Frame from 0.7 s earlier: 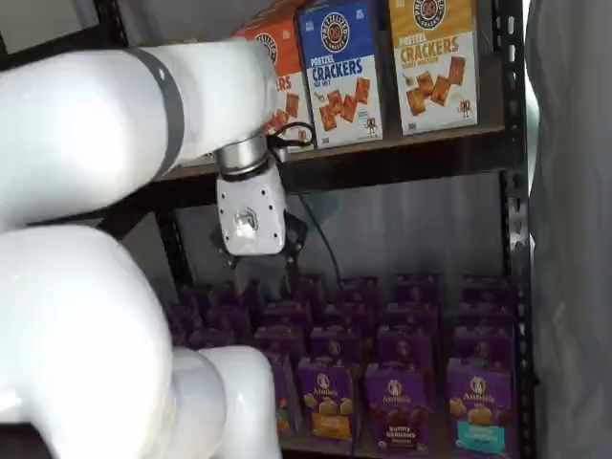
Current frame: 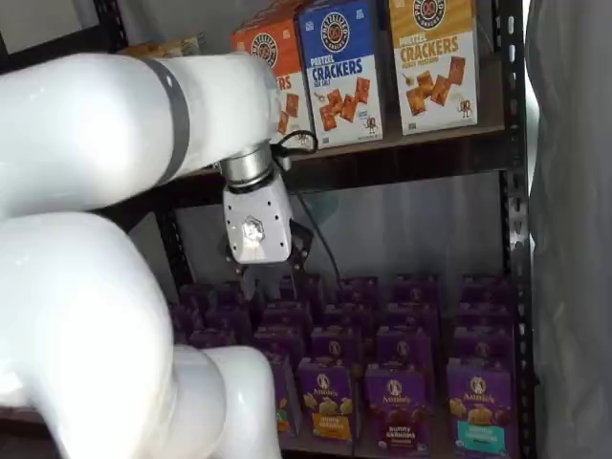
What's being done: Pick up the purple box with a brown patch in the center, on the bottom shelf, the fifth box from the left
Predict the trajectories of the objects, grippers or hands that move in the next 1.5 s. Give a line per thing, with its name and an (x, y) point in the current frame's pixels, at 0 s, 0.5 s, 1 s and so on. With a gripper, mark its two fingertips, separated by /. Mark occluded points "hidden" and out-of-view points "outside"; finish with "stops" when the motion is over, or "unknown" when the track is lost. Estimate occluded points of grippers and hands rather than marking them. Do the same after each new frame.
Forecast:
gripper: (254, 291)/(300, 289) (268, 310)/(312, 308) (280, 337)/(322, 338) (298, 371)/(338, 373)

